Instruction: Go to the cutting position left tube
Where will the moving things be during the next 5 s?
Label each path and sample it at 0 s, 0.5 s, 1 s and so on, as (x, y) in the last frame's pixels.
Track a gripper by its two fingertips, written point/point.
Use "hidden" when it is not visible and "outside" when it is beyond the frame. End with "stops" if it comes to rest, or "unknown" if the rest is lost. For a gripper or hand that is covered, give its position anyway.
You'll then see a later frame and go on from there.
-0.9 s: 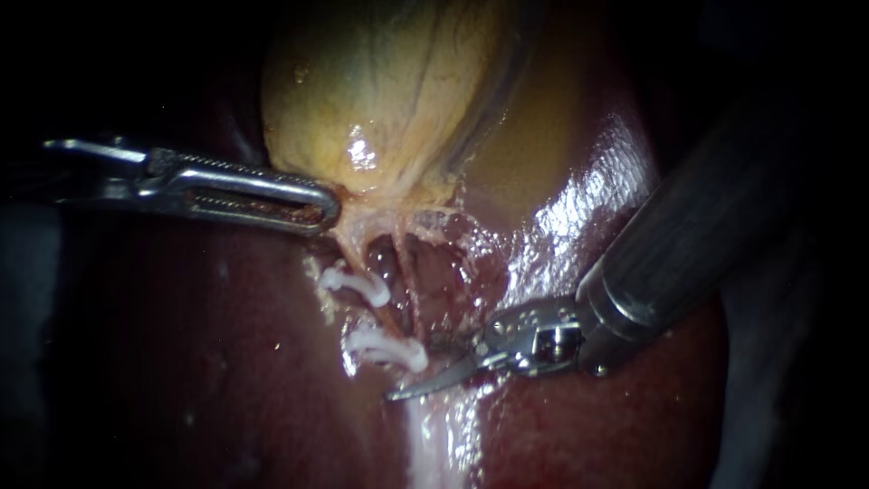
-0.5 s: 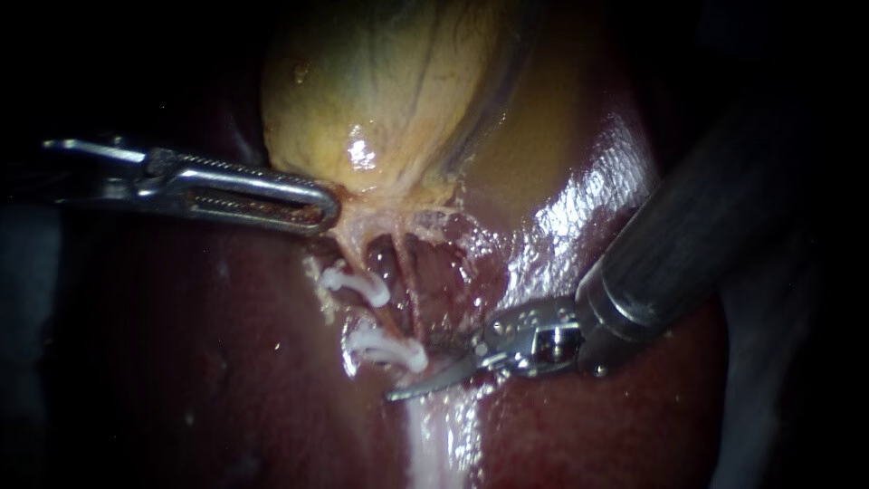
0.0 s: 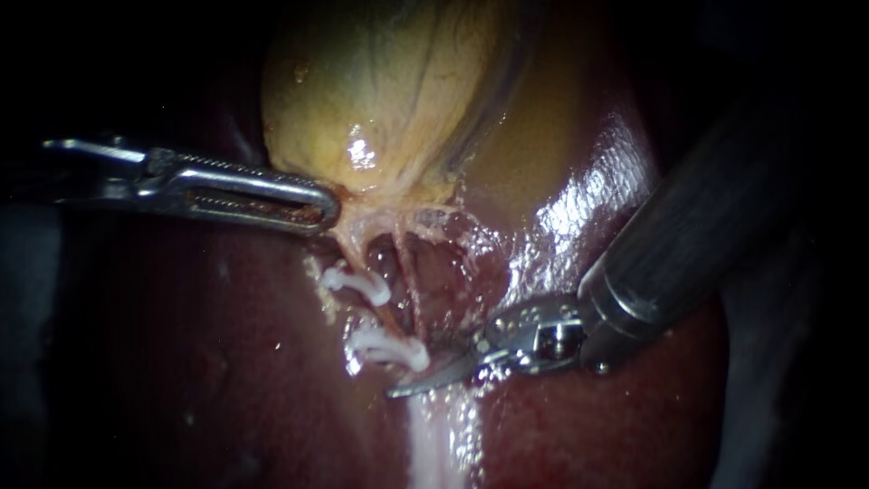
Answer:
right gripper: (388, 394)/(420, 338) (398, 378)/(421, 318) (408, 361)/(422, 299) (415, 357)/(424, 291) (420, 359)/(428, 291) (429, 354)/(433, 286) (433, 353)/(433, 285) (417, 362)/(419, 292) (384, 373)/(388, 303) (349, 375)/(364, 309) (323, 370)/(336, 304)

